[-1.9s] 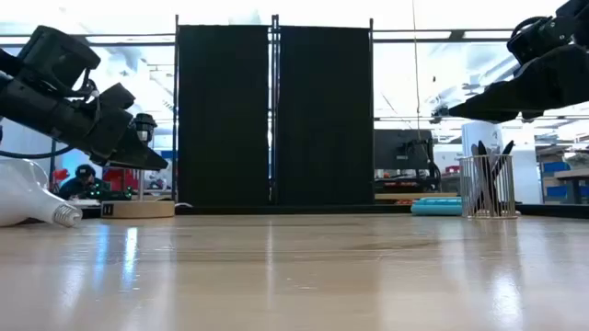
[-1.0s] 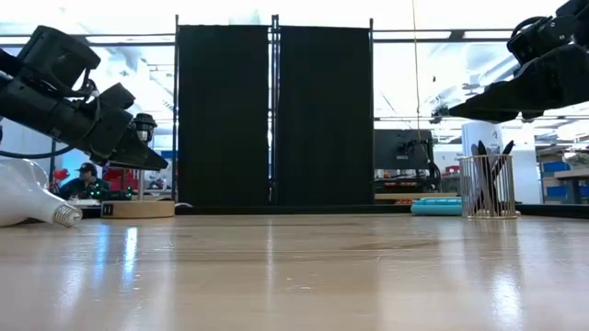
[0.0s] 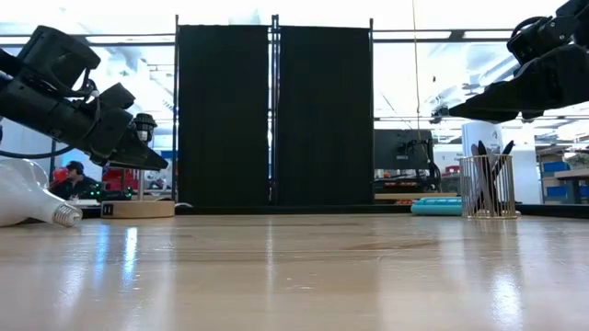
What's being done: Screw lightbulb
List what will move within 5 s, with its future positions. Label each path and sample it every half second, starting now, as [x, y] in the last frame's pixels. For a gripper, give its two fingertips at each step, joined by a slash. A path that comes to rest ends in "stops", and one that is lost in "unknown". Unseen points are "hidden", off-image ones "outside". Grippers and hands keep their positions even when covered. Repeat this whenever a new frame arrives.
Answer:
left gripper: [168, 165]/[166, 163] [168, 165]/[166, 163] [168, 165]/[166, 163] [172, 113]/[172, 96] [165, 89]/[172, 66] [159, 110]/[135, 102] [160, 127]/[114, 127] [159, 132]/[116, 132] [158, 133]/[117, 133] [157, 134]/[121, 134] [160, 133]/[137, 133]

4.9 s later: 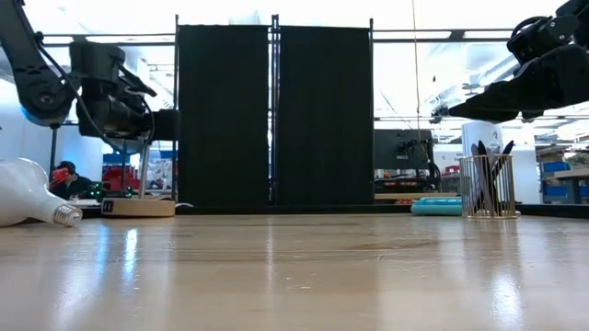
lamp with round wooden base: [144, 171] [150, 170] [228, 148] [250, 151] [271, 154] [284, 156] stops
left gripper: [160, 133]/[135, 133] [159, 131]/[144, 131] [229, 103]/[218, 102] [254, 101]/[242, 102] [279, 99]/[266, 101] [259, 110]/[252, 111] [174, 138]/[183, 137] [89, 166]/[114, 163] [20, 198]/[58, 194] [28, 222]/[57, 208] [44, 224]/[66, 211]
right gripper: [448, 111]/[451, 113] [448, 111]/[451, 113] [448, 111]/[451, 113] [447, 106]/[450, 108] [447, 101]/[450, 103] [436, 90]/[439, 93] [411, 71]/[415, 74] [386, 53]/[390, 55] [375, 65]/[379, 68] stops

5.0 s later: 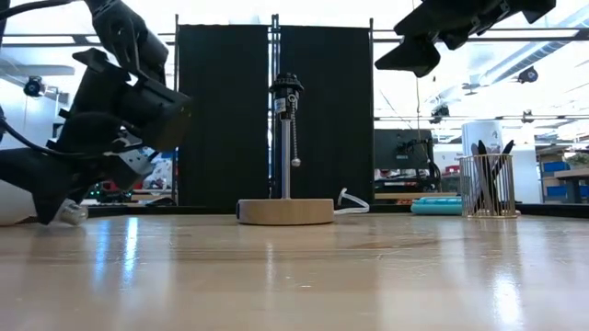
white light bulb: [28, 197] [92, 190] [165, 185] [257, 187] [273, 190] [289, 193] [290, 194] [280, 194] [270, 194] stops
left gripper: [44, 224]/[66, 211] [118, 209]/[134, 195] [201, 198]/[210, 186] [299, 203]/[296, 194] [312, 177]/[304, 171] [324, 151]/[312, 147] [303, 126]/[289, 120] [258, 101]/[247, 90] [213, 76]/[204, 60] [196, 67]/[191, 48] [198, 69]/[198, 48]
right gripper: [375, 63]/[378, 66] [370, 68]/[375, 70] [381, 74]/[384, 72] [429, 96]/[428, 75] [405, 131]/[408, 118] [380, 166]/[387, 160] [353, 192]/[362, 187] [324, 212]/[333, 203] [295, 232]/[304, 219] [286, 229]/[294, 216] [290, 210]/[297, 201]

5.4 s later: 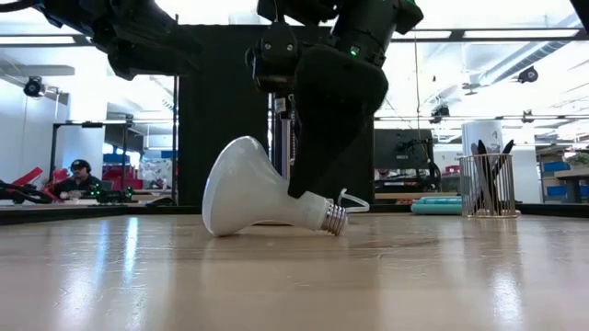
white light bulb: [267, 194] [265, 193] [263, 190] [262, 171] [277, 38] [271, 10] [279, 23] [286, 33] [283, 37] stops
left gripper: [200, 71]/[203, 48] [199, 70]/[203, 49] [198, 68]/[201, 48] [196, 64]/[198, 44] [185, 45]/[186, 20] [191, 57]/[191, 26] [201, 72]/[204, 45] [216, 74]/[219, 52] [237, 104]/[234, 84] [268, 113]/[259, 97] [291, 110]/[278, 97]
right gripper: [294, 197]/[299, 190] [292, 216]/[296, 206] [283, 218]/[287, 207] [275, 199]/[280, 188] [274, 42]/[281, 39] [259, 12]/[270, 17] [266, 30]/[274, 36] [271, 41]/[279, 46] [269, 47]/[278, 51] [271, 49]/[279, 53] [273, 50]/[281, 54]

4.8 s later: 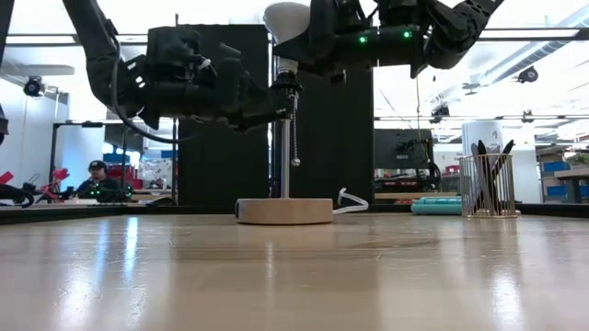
white light bulb: [287, 39] [288, 40] [282, 41] [285, 45] [289, 48] [292, 51] stops
left gripper: [290, 110]/[277, 97] [294, 109]/[280, 97] [297, 108]/[287, 99] [297, 109]/[288, 102] [300, 110]/[290, 105] [300, 113]/[288, 110] [301, 115]/[287, 112] [299, 120]/[283, 115] [278, 97]/[263, 91] [287, 77]/[268, 74] [288, 62]/[271, 64]
right gripper: [273, 50]/[281, 53] [273, 51]/[281, 54] [267, 58]/[277, 60] [271, 61]/[279, 63] [273, 64]/[282, 65] [275, 68]/[283, 69] [276, 70]/[284, 71] [278, 72]/[285, 73] [277, 80]/[285, 79] stops

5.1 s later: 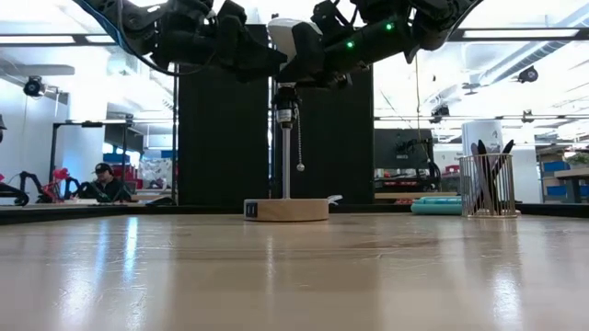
right gripper: [276, 79]/[283, 78] [276, 81]/[283, 80] [276, 82]/[283, 81] [276, 81]/[283, 80] [274, 79]/[287, 79] [273, 74]/[288, 76] [272, 69]/[286, 72] [272, 66]/[284, 70] [273, 69]/[281, 70] stops

